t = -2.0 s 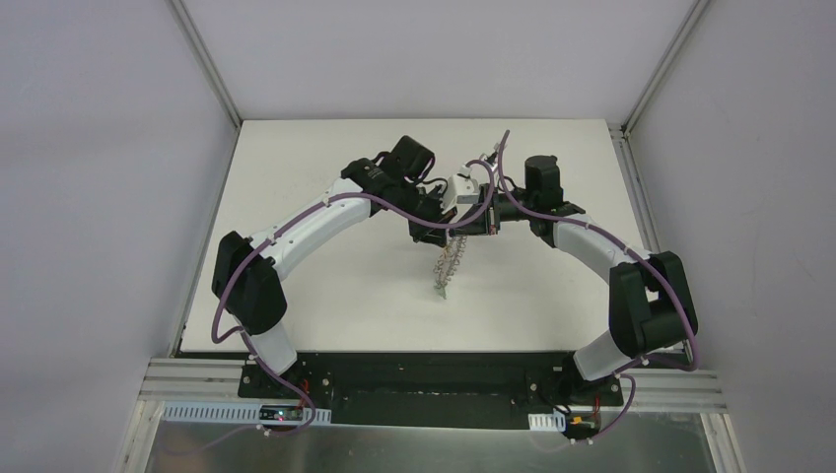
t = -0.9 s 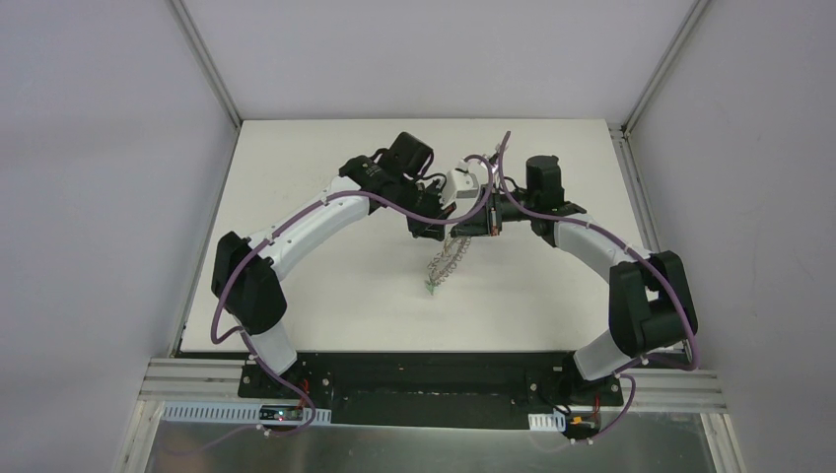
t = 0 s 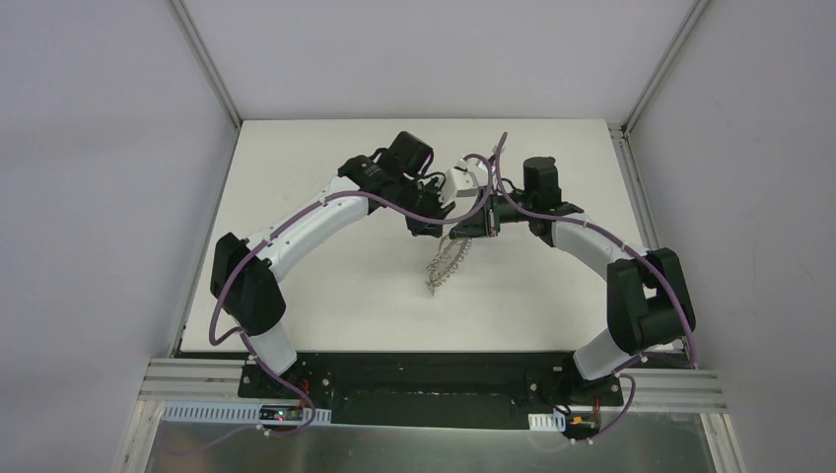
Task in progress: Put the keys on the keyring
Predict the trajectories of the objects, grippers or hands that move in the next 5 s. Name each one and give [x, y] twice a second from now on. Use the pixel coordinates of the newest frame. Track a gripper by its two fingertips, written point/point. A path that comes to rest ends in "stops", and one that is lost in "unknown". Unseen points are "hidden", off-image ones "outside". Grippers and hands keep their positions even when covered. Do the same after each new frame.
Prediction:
metal disc with keyrings: [449, 257] [447, 259] [443, 264] [436, 258] [445, 278] [449, 290] stops
key with yellow tag: [443, 242] [443, 243] [436, 243] [435, 246] [447, 277] [455, 295] hidden hidden hidden hidden [455, 291]
key with green tag: [431, 289] [433, 290] [436, 299] [461, 275] [465, 265] [468, 259] hidden hidden hidden hidden hidden
robot's left gripper: [442, 233]/[442, 234] [441, 233]/[442, 235] [441, 235]/[442, 236] [440, 235]/[441, 236] [440, 233]/[440, 234] [433, 253]/[434, 254] [390, 233]/[398, 238] [361, 219]/[372, 225] stops
robot's right gripper: [449, 234]/[449, 234] [450, 234]/[450, 234] [454, 233]/[454, 232] [455, 232]/[455, 230] [456, 234]/[457, 231] [467, 244]/[470, 239] [455, 294]/[459, 278] [448, 318]/[448, 295] [443, 316]/[443, 293] [436, 308]/[436, 307] [434, 299]/[435, 292]

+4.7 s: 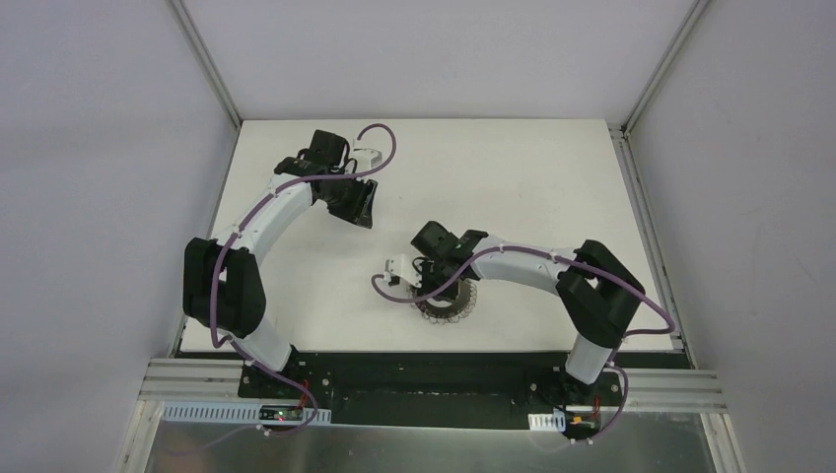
metal disc with keyrings: [444, 290] [444, 290] [444, 290] [443, 286] [443, 278] [444, 255] [441, 246] [437, 241] stops
robot's left gripper: [359, 219]/[371, 224] [355, 215]/[366, 220] [352, 216]/[364, 221] [350, 215]/[362, 220] [347, 214]/[359, 218] [345, 212]/[358, 217] [344, 211]/[356, 216] [339, 208]/[351, 212] [333, 206]/[346, 210] [293, 184]/[329, 193] [273, 198]/[316, 207]
robot's right gripper: [437, 299]/[437, 299] [430, 316]/[428, 303] [426, 320]/[424, 307] [425, 308]/[425, 308] [423, 281]/[423, 281] [426, 254]/[426, 253] [413, 240]/[413, 240] [408, 245]/[409, 244] [399, 255]/[413, 225] [446, 218]/[469, 193] [485, 208]/[518, 192]

